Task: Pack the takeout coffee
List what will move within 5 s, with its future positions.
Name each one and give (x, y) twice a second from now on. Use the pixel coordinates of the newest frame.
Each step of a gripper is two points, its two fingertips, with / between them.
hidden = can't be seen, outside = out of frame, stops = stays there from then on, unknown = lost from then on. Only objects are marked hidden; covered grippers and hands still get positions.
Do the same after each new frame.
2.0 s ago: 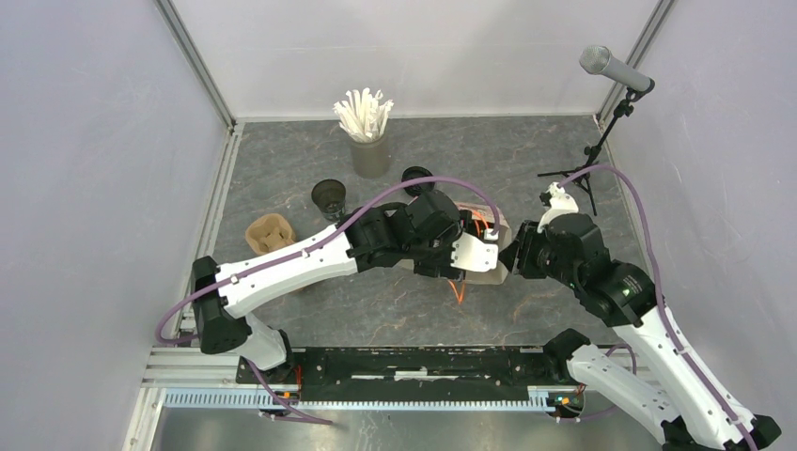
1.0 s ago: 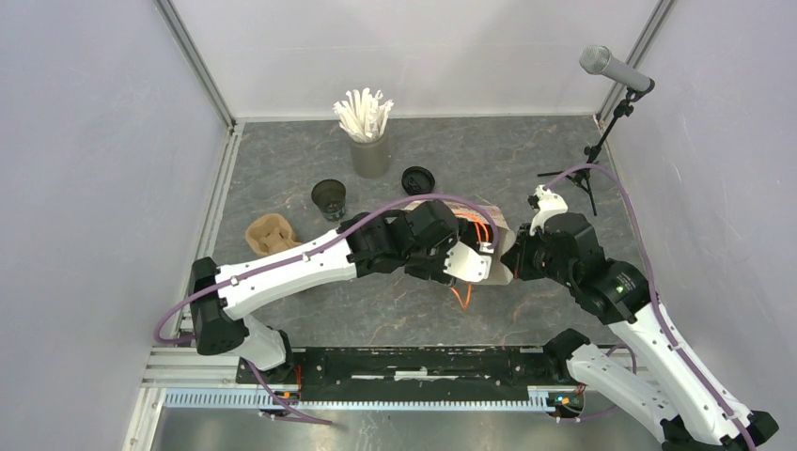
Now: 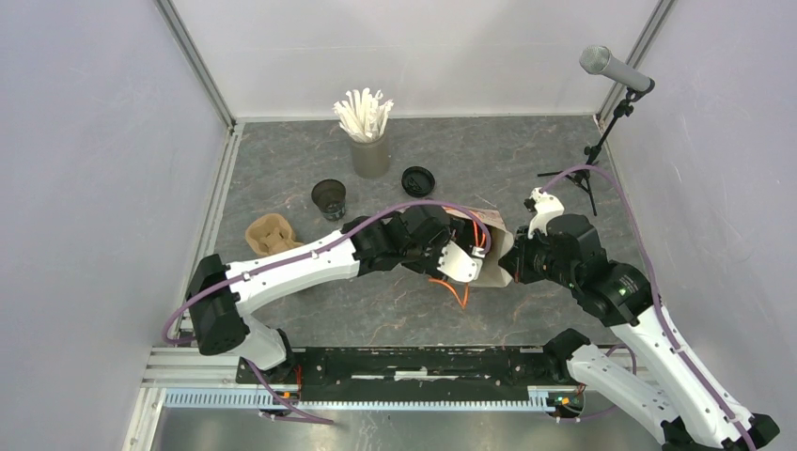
paper bag with orange handles: (457, 245) (456, 245) (454, 245) (453, 244) (453, 244) (441, 243) (433, 251) (436, 258) stops
robot's left gripper: (438, 220)/(429, 251) (438, 218)/(430, 248) (438, 216)/(429, 245) (440, 221)/(430, 250) (442, 220)/(432, 249) (438, 223)/(429, 253) (429, 234)/(420, 266) (416, 239)/(407, 271) (414, 236)/(403, 267) (418, 243)/(406, 273) (423, 242)/(410, 271)
robot's right gripper: (500, 261)/(500, 261) (499, 262)/(499, 262) (497, 260)/(497, 260) (496, 260)/(496, 260) (497, 261)/(497, 261) (480, 257)/(480, 257) (475, 267)/(475, 267) (475, 275)/(475, 275) stops

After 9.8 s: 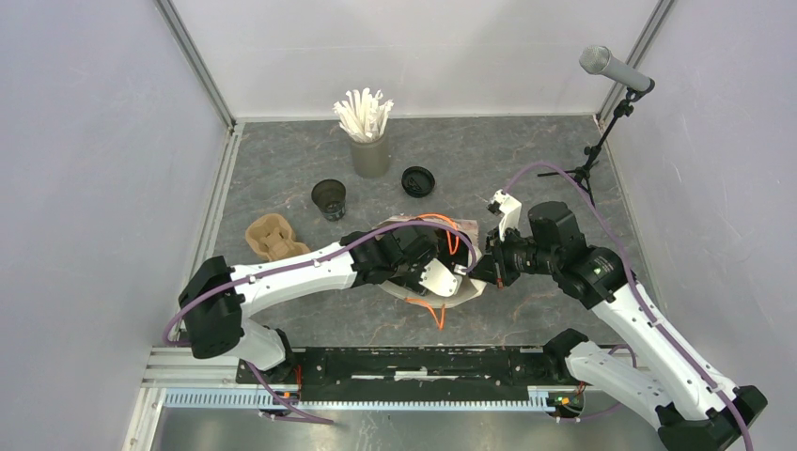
robot's left gripper: (417, 236)/(407, 265) (418, 235)/(406, 269) (414, 240)/(404, 271) (414, 239)/(403, 274) (414, 237)/(404, 273) (413, 235)/(404, 272) (409, 244)/(403, 266) (406, 256)/(406, 260) (405, 255)/(405, 257) (401, 250)/(401, 252) (398, 251)/(398, 252)

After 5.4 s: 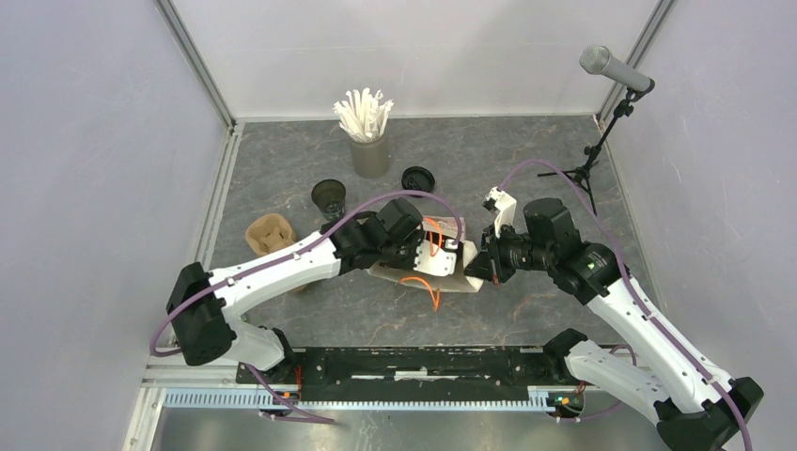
paper bag with orange handles: (426, 253) (425, 254) (424, 253) (423, 252) (423, 249) (423, 247) (422, 246) (422, 241) (421, 236) (421, 232) (422, 229)
robot's left gripper: (408, 245)/(407, 250) (426, 249)/(426, 255) (439, 250)/(439, 254) (446, 249)/(446, 251) (451, 248)/(451, 250) (453, 247)/(453, 249) (444, 244)/(444, 256) (441, 240)/(443, 266) (433, 216)/(442, 258) (422, 196)/(439, 237) (409, 203)/(425, 243)
robot's right gripper: (464, 270)/(464, 270) (464, 270)/(464, 270) (462, 268)/(462, 268) (462, 267)/(462, 267) (465, 265)/(465, 265) (468, 263)/(468, 263) (461, 262)/(461, 262) (466, 254)/(466, 254) (464, 247)/(464, 247) (464, 242)/(464, 242) (463, 237)/(463, 237)

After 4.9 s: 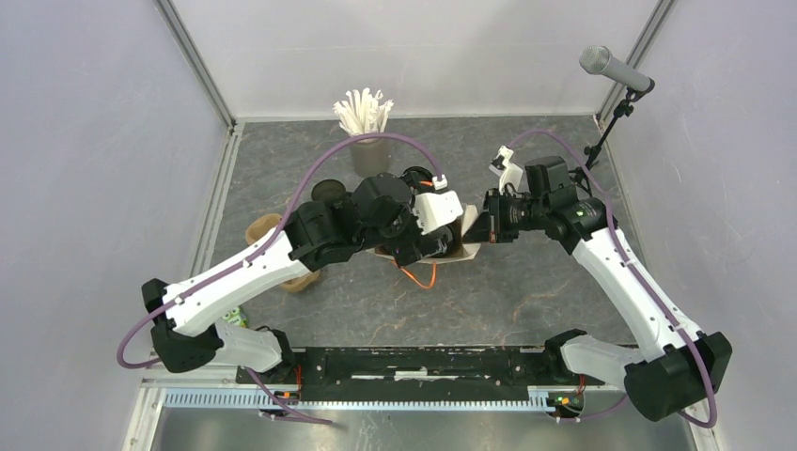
paper bag with orange handles: (422, 230) (422, 223) (422, 215) (422, 207) stops
black lidded coffee cup: (436, 242) (436, 234) (437, 225) (438, 217) hidden hidden hidden hidden hidden hidden hidden
robot's left gripper: (409, 203)/(425, 243) (395, 182)/(419, 218) (378, 170)/(408, 199) (353, 172)/(388, 195) (347, 172)/(382, 193) (335, 149)/(375, 164) (309, 124)/(337, 120) (333, 124)/(349, 119) (341, 130)/(352, 127) (346, 121)/(346, 121) (345, 121)/(345, 121)
robot's right gripper: (463, 239)/(463, 239) (465, 233)/(465, 233) (463, 222)/(466, 223) (460, 203)/(464, 203) (461, 189)/(469, 191) (460, 160)/(481, 162) (484, 181)/(515, 170) (488, 191)/(520, 180) stops

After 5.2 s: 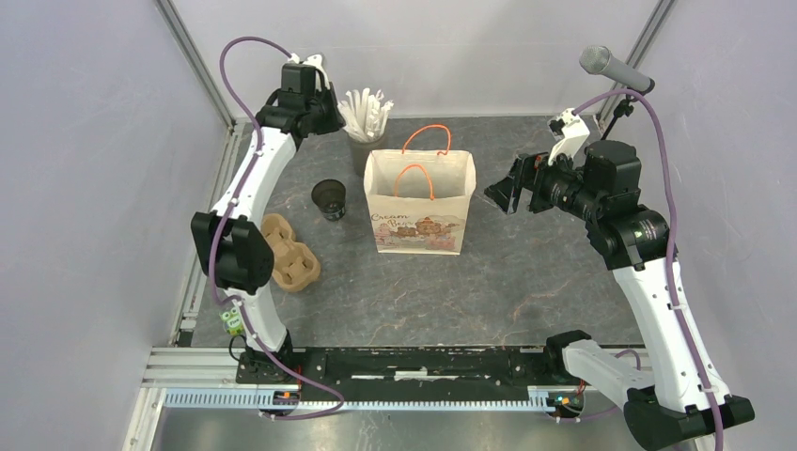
white wrapped straw: (352, 125) (347, 123) (334, 114) (336, 109) (341, 103) (358, 102) (361, 102) (364, 105) (368, 114) stops
grey straw holder cup: (369, 152) (369, 152) (369, 152) (369, 152) (369, 152) (372, 147) (376, 143) stops
robot's left gripper: (344, 122)/(344, 122) (330, 107)/(330, 107) (310, 97)/(310, 97) (302, 95)/(302, 95) (320, 80)/(320, 80) (340, 97)/(340, 97) (344, 108)/(344, 108) (346, 100)/(346, 100) (353, 110)/(356, 110) stops

